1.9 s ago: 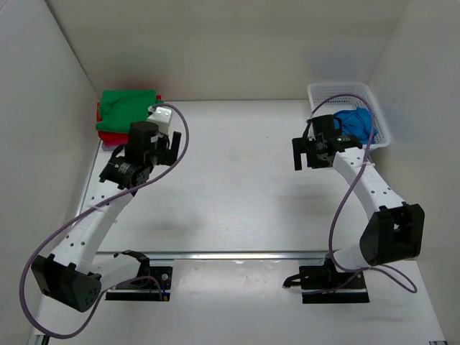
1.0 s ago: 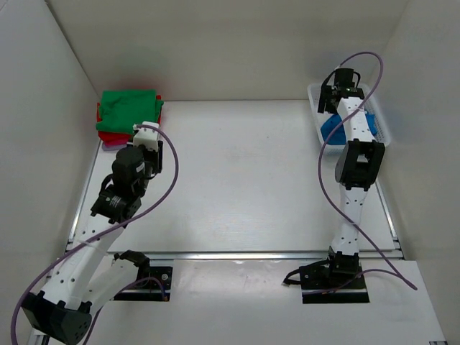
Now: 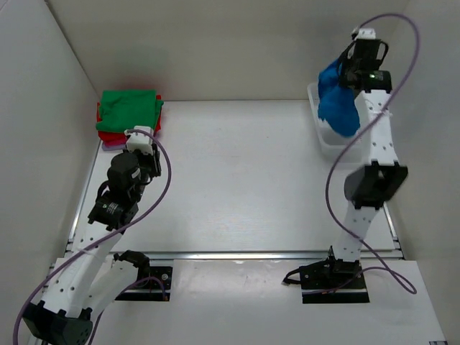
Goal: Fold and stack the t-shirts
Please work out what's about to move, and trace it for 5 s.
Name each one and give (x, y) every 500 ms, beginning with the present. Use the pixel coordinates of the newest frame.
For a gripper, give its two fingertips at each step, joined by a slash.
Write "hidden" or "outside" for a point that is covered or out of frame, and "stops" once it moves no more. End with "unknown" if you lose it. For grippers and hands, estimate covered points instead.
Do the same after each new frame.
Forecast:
blue t-shirt: (339, 98) (315, 136) (261, 180) (254, 193) (254, 193) (245, 192) (230, 181) (228, 170) (224, 155) (230, 174) (224, 162)
robot's left gripper: (148, 151)/(158, 152) (141, 154)/(155, 155) (154, 164)/(169, 166) (216, 209)/(228, 214) (241, 219)/(255, 221) (225, 209)/(225, 209) (181, 179)/(181, 179) (140, 148)/(140, 148) (106, 121)/(106, 121) (145, 127)/(145, 127) (153, 129)/(157, 128)
robot's right gripper: (344, 78)/(346, 78) (334, 81)/(337, 80) (252, 167)/(270, 163) (268, 165)/(288, 162) (274, 167)/(293, 165) (261, 181)/(278, 175) (286, 174)/(286, 174) (324, 155)/(324, 155) (349, 128)/(349, 128) (321, 118)/(321, 118) (280, 95)/(296, 91)

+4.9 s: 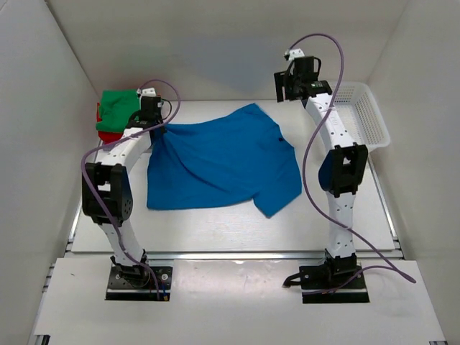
robot's left gripper: (153, 129)/(157, 128) (134, 147)/(155, 142) (139, 208)/(158, 204) (154, 205)/(155, 205) stops
robot's right gripper: (280, 95)/(296, 91) (293, 137)/(313, 133) (285, 188)/(302, 185) (284, 189)/(289, 188) (281, 152)/(283, 152) (275, 178)/(287, 178) (278, 177)/(285, 178) (257, 162)/(257, 162) (241, 198)/(249, 190) (256, 187)/(266, 180) (240, 181)/(247, 175)

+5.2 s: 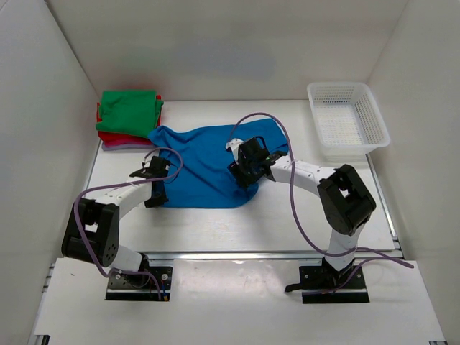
blue t-shirt: (216, 163) (216, 163) (214, 167) (215, 171) (218, 173) (218, 173) (218, 173) (225, 167) (240, 151) (265, 152) (271, 163)
robot's left gripper: (157, 205)/(157, 205) (157, 206)/(157, 206) (157, 206)/(157, 206) (158, 207)/(158, 207) (158, 207)/(158, 207) (158, 207)/(158, 207) (158, 207)/(158, 207) (158, 207)/(158, 207) (145, 160)/(145, 160) (129, 94)/(129, 94) (225, 186)/(228, 186)
robot's right gripper: (240, 184)/(247, 177) (244, 194)/(254, 183) (247, 189)/(247, 189) (241, 189)/(241, 189) (263, 152)/(270, 158) (250, 175)/(258, 179) (245, 182)/(251, 188) (252, 170)/(252, 170) (277, 131)/(277, 131) (319, 107)/(319, 107) (292, 141)/(292, 141)

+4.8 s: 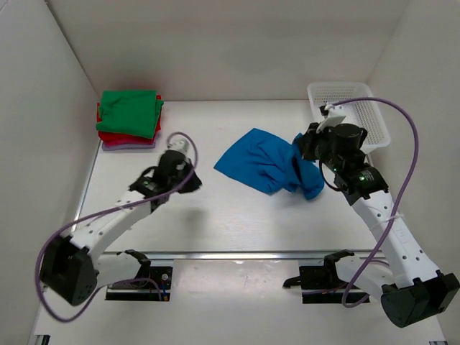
blue t-shirt: (271, 163) (270, 163) (271, 163) (271, 163) (250, 117) (242, 116) (236, 130) (239, 104) (232, 139) (222, 176) (220, 182)
robot's left gripper: (201, 182)/(203, 182) (244, 168)/(253, 166) (257, 165)/(268, 161) (268, 166)/(268, 166) (190, 60)/(190, 60) (138, 45)/(138, 45) (156, 63)/(156, 63) (151, 48)/(151, 48) (168, 163)/(168, 163) (163, 192)/(163, 192) (162, 202)/(162, 202)
robot's right gripper: (296, 139)/(296, 139) (295, 142)/(295, 142) (299, 140)/(299, 140) (301, 142)/(301, 142) (336, 108)/(336, 108) (354, 79)/(354, 79) (319, 62)/(319, 62) (327, 52)/(327, 52) (294, 170)/(294, 170) (286, 203)/(297, 203) (268, 202)/(276, 200)

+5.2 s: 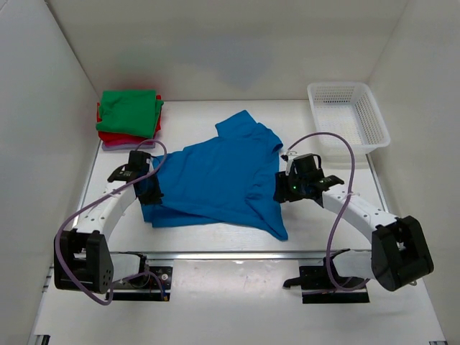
blue t-shirt: (220, 182) (220, 182) (220, 182) (220, 182) (220, 182) (222, 181) (225, 159) (224, 121) (230, 111) (238, 131) (232, 147)
robot's left gripper: (161, 202)/(161, 202) (161, 202)/(161, 202) (161, 202)/(161, 202) (161, 202)/(161, 202) (161, 202)/(161, 202) (161, 202)/(161, 202) (147, 152)/(147, 152) (153, 76)/(153, 76) (134, 46)/(134, 46) (139, 71)/(139, 71) (108, 60)/(108, 60)
robot's right gripper: (274, 198)/(282, 196) (270, 200)/(277, 199) (270, 199)/(277, 198) (272, 197)/(280, 196) (273, 203)/(277, 203) (286, 198)/(286, 198) (321, 142)/(321, 142) (309, 94)/(309, 94) (333, 79)/(333, 79) (330, 109)/(330, 109) (355, 62)/(355, 62)

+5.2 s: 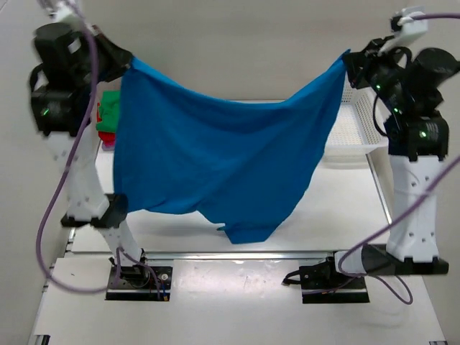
blue t-shirt: (226, 152) (241, 92) (241, 122) (234, 181) (228, 199) (230, 186) (230, 160) (230, 145) (229, 171) stops
robot's left gripper: (130, 56)/(131, 56) (133, 45)/(133, 45) (182, 128)/(182, 128) (164, 205)/(164, 205) (159, 209)/(159, 208) (155, 143)/(155, 143) (124, 51)/(124, 50) (167, 186)/(167, 185) (163, 215)/(163, 215) (159, 218)/(164, 215) (156, 219)/(169, 213)
robot's right gripper: (343, 54)/(343, 54) (356, 32)/(356, 32) (309, 147)/(309, 147) (301, 211)/(301, 211) (300, 215)/(300, 215) (311, 147)/(311, 147) (352, 50)/(352, 50) (299, 187)/(299, 187) (300, 218)/(300, 218) (303, 214)/(303, 214) (299, 205)/(299, 205)

